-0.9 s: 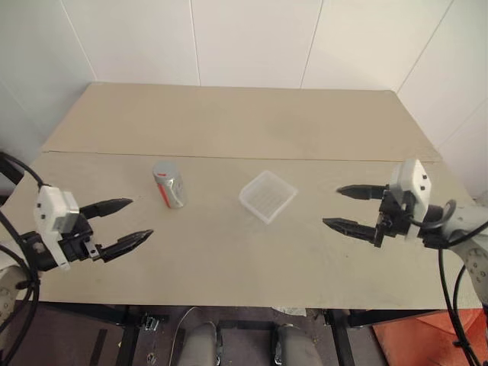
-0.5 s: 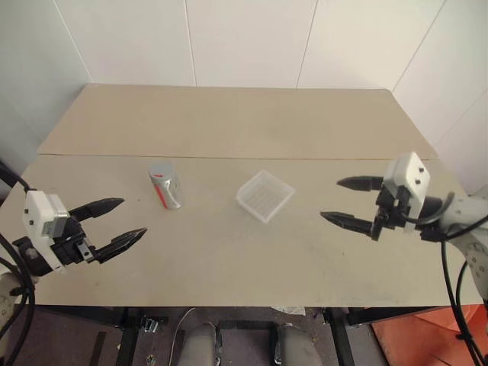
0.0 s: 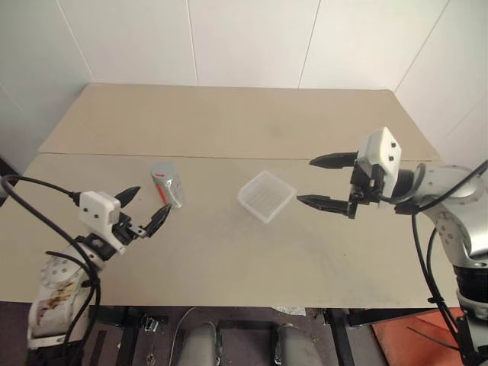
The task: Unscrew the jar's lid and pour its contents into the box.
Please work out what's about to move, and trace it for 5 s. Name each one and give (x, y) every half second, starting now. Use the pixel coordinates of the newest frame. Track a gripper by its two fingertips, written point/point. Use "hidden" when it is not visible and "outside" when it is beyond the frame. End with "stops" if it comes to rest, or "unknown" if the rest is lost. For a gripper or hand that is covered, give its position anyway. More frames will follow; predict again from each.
silver jar with red stripe: (169, 188) (169, 188) (169, 188) (183, 172) (202, 178) (208, 181) (212, 194) (195, 187) (201, 185) (199, 184) (197, 183)
gray lid with red mark: (163, 170) (163, 170) (165, 171) (175, 152) (194, 155) (202, 159) (207, 172) (188, 162) (197, 163) (194, 162) (191, 160)
left gripper: (140, 187)/(171, 204) (148, 175)/(178, 188) (160, 169)/(190, 180) (193, 154)/(207, 169) (215, 164)/(226, 183) (221, 169)/(231, 189) (230, 185)/(233, 210) (226, 179)/(218, 201) (217, 174)/(223, 194) (215, 172)/(222, 193) (214, 171)/(220, 192)
right gripper: (309, 162)/(297, 197) (297, 168)/(287, 204) (297, 171)/(286, 207) (261, 143)/(250, 185) (218, 135)/(203, 171) (198, 144)/(185, 169) (189, 157)/(197, 189) (208, 149)/(215, 185) (207, 133)/(191, 169) stops

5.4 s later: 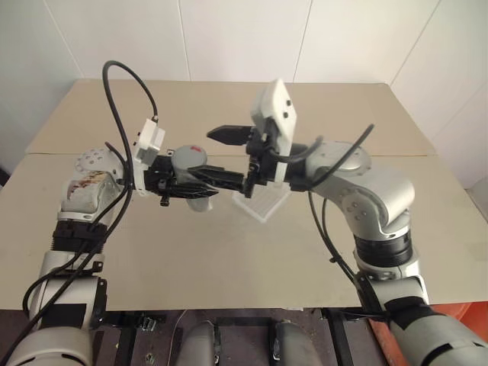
silver jar with red stripe: (195, 182) (197, 181) (192, 181) (192, 181) (195, 180) (195, 180) (201, 167) (222, 157) (248, 156) (254, 154) (207, 164)
gray lid with red mark: (189, 159) (191, 158) (186, 158) (186, 158) (189, 156) (213, 134) (286, 174) (324, 211) stops
left gripper: (213, 170)/(219, 191) (216, 169)/(221, 191) (214, 171)/(216, 191) (216, 171)/(215, 191) (218, 170)/(217, 190) (218, 171)/(218, 190) (214, 158)/(223, 173) (228, 150)/(242, 160) (257, 151)/(269, 158) (262, 149)/(275, 155) (203, 152)/(226, 160)
right gripper: (206, 135)/(187, 169) (192, 134)/(171, 168) (220, 132)/(200, 162) (215, 133)/(194, 166) (188, 139)/(169, 170) (207, 122)/(194, 142) (283, 164)/(269, 175) (318, 194)/(302, 207) (308, 183)/(292, 205) (302, 174)/(287, 201) (305, 169)/(287, 195)

